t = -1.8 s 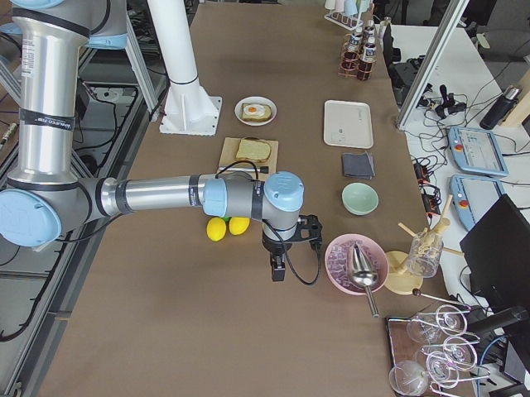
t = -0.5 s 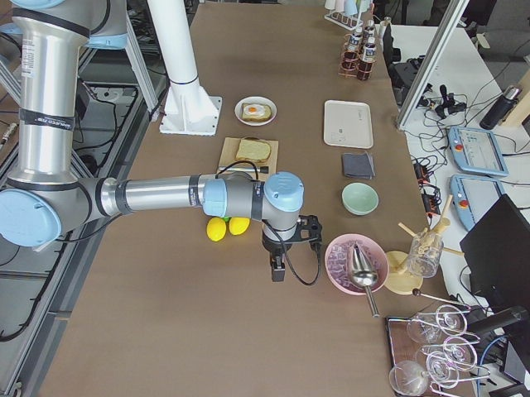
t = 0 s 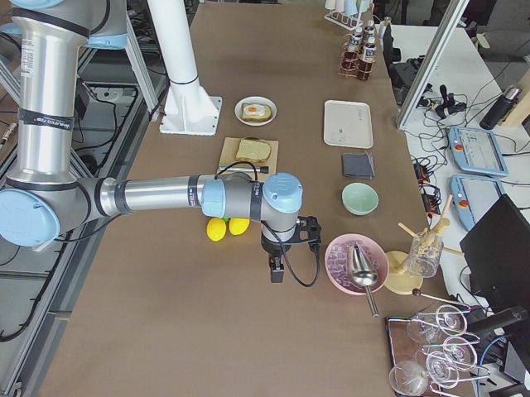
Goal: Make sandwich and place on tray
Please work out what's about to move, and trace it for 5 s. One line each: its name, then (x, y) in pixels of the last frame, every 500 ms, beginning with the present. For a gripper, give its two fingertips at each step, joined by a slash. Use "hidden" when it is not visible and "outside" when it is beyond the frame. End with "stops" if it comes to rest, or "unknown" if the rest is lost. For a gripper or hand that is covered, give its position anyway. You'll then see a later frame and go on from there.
robot's left gripper: outside outside outside outside/(302, 2) (302, 13)/(299, 15) (296, 38)/(293, 40) (292, 55)/(289, 57) (291, 56)/(289, 58) stops
robot's right gripper: (272, 250)/(275, 278) (273, 249)/(275, 278) (278, 244)/(282, 272) (282, 225)/(288, 252) (289, 203)/(290, 227) (282, 180)/(281, 201) (277, 157)/(274, 175) (267, 148)/(264, 165) (259, 140)/(256, 156) (257, 140)/(254, 156) (252, 144)/(249, 159)

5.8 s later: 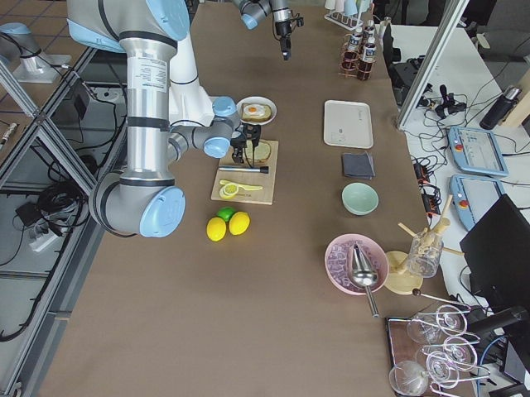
plain bread slice: (253, 151) (253, 151) (253, 151) (255, 149) (258, 146) (261, 143) (262, 126) (263, 108) (256, 99) (253, 100) (255, 107)
robot's right gripper: (245, 148)/(242, 162) (244, 150)/(241, 163) (243, 151)/(241, 163) (243, 153)/(241, 160) (245, 150)/(244, 153) (250, 142)/(249, 143) (252, 123)/(251, 124) (251, 100)/(251, 101) (244, 96)/(244, 97) (246, 102)/(246, 102) (247, 106)/(247, 107)

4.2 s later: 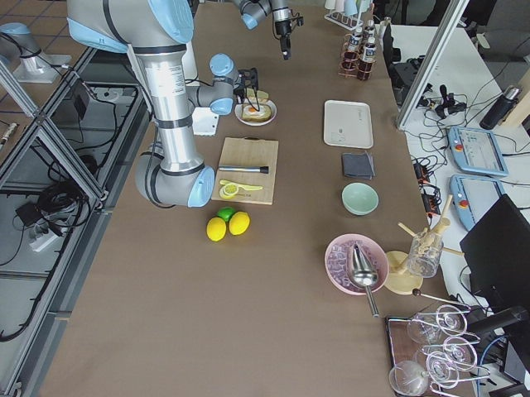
plain bread slice: (253, 96) (254, 103) (255, 108) stops
robot's left gripper: (289, 59)/(287, 61) (289, 58)/(287, 61) (289, 59)/(287, 61) (289, 59)/(287, 61) (289, 59)/(287, 62) (289, 59)/(287, 61) (289, 59)/(287, 61) (288, 60)/(285, 63) (283, 67)/(280, 69) (281, 69)/(278, 72) (279, 71)/(276, 74)
robot's right gripper: (244, 97)/(244, 98) (246, 104)/(247, 105) (247, 107)/(248, 108) (246, 110)/(246, 110) (245, 111)/(245, 112) (245, 106)/(246, 115) (250, 102)/(253, 120) (274, 126)/(273, 143) (289, 168)/(290, 188) (282, 230)/(287, 256) (263, 270)/(268, 299)

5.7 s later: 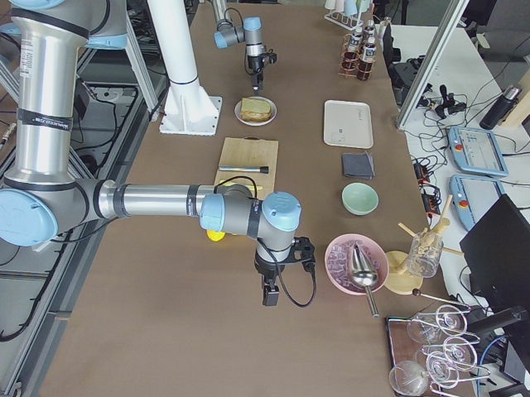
plain bread slice: (255, 108) (255, 108) (255, 108) (255, 108) (255, 108) (254, 108) (251, 108) (249, 108) (265, 105) (288, 104) (310, 107)
round white plate: (255, 111) (255, 111) (255, 111) (255, 111) (255, 111) (255, 111) (254, 111) (254, 111) (270, 109) (292, 108) (314, 110)
bread slice with fried egg: (256, 112) (256, 112) (256, 112) (256, 112) (256, 112) (255, 112) (254, 112) (254, 112) (270, 110) (293, 109) (314, 112)
robot's left gripper: (262, 90)/(258, 95) (259, 94)/(256, 98) (263, 92)/(260, 96) (259, 96)/(256, 99) (256, 99)/(255, 101) (256, 99)/(255, 101) (256, 100)/(255, 102) (257, 101)/(257, 101) (268, 97)/(267, 97) (294, 96)/(294, 96) (317, 95)/(317, 95)

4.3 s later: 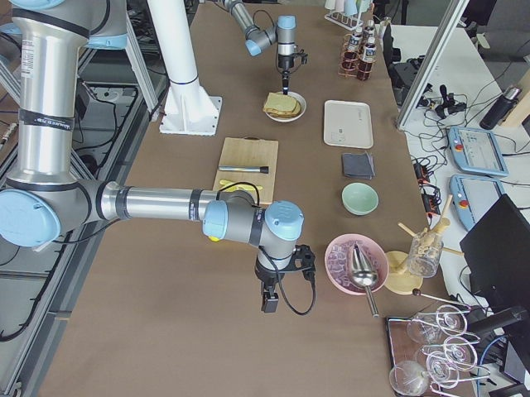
plain bread slice: (280, 103) (302, 106) (325, 109) (342, 112) (347, 115) stops
round white plate: (285, 107) (306, 109) (327, 112) (343, 115) (348, 118) stops
bread slice with fried egg: (285, 108) (306, 111) (328, 114) (344, 117) (348, 119) stops
robot's left gripper: (283, 96)/(283, 96) (310, 94)/(310, 95) (328, 97)/(328, 97) (340, 103)/(340, 103) (344, 103)/(344, 103) (346, 101)/(348, 104) (342, 82)/(346, 88) (312, 49)/(313, 54) (306, 16)/(302, 23) outside/(297, 5) outside/(291, 1)

